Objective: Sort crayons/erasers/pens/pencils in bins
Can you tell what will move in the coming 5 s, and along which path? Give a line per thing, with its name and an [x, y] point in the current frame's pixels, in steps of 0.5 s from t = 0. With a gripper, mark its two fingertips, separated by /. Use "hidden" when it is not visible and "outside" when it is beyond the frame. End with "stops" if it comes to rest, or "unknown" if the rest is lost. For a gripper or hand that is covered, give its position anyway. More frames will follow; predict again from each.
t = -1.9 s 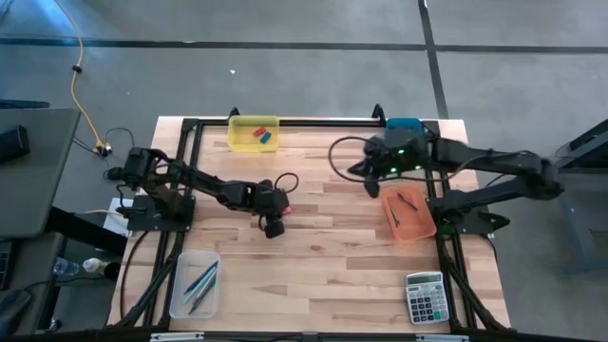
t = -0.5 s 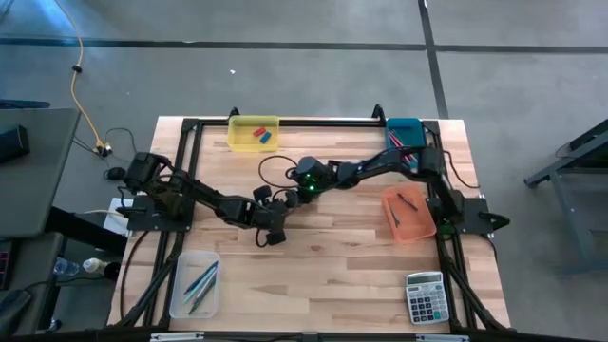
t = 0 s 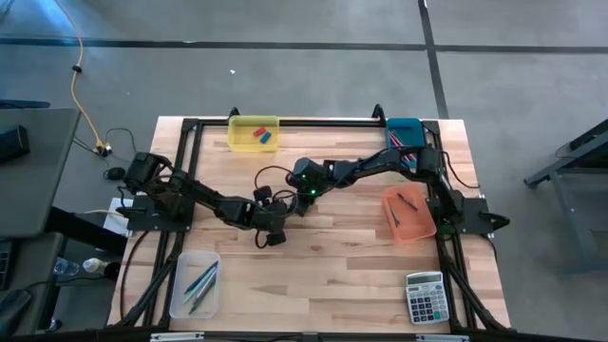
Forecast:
pink eraser: hidden hidden hidden [283, 214] [283, 214] [281, 208] [278, 202] [263, 153] [259, 133] hidden hidden
robot's left gripper: [283, 212]/[284, 213] [284, 213]/[285, 215] [285, 213]/[285, 215] [277, 217]/[279, 225] [263, 213]/[265, 224] [253, 208]/[255, 220] [245, 197]/[249, 208] [229, 180]/[230, 182] [226, 176]/[226, 176] [226, 174]/[226, 174] [243, 178]/[243, 178]
robot's right gripper: [289, 212]/[291, 208] [289, 220]/[288, 210] [290, 218]/[290, 212] [292, 216]/[292, 213] [290, 216]/[290, 213] [284, 209]/[284, 206] [281, 203]/[282, 200] [264, 142]/[265, 140] [269, 137]/[271, 135] [265, 136]/[271, 131] [263, 135]/[264, 134]

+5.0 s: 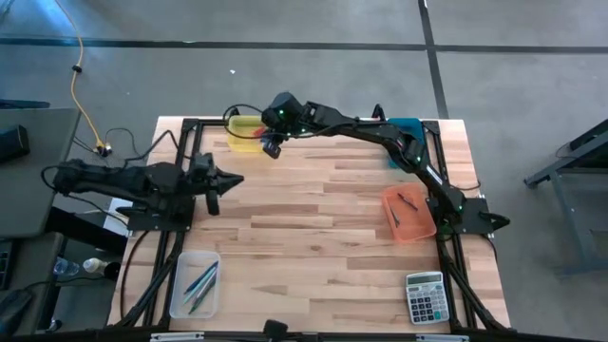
robot's left gripper: [243, 178]/[243, 178] [243, 165]/[243, 165] [239, 166]/[239, 166] [239, 163]/[239, 163] [239, 162]/[239, 162] [239, 169]/[239, 169] [238, 169]/[238, 169] [234, 161]/[235, 161] stops
robot's right gripper: [263, 135]/[264, 134] [250, 152]/[250, 152] [277, 159]/[277, 159] [343, 179]/[343, 179] [384, 188]/[384, 188] [381, 192]/[381, 192] [381, 189]/[381, 189] [382, 182]/[382, 182] stops

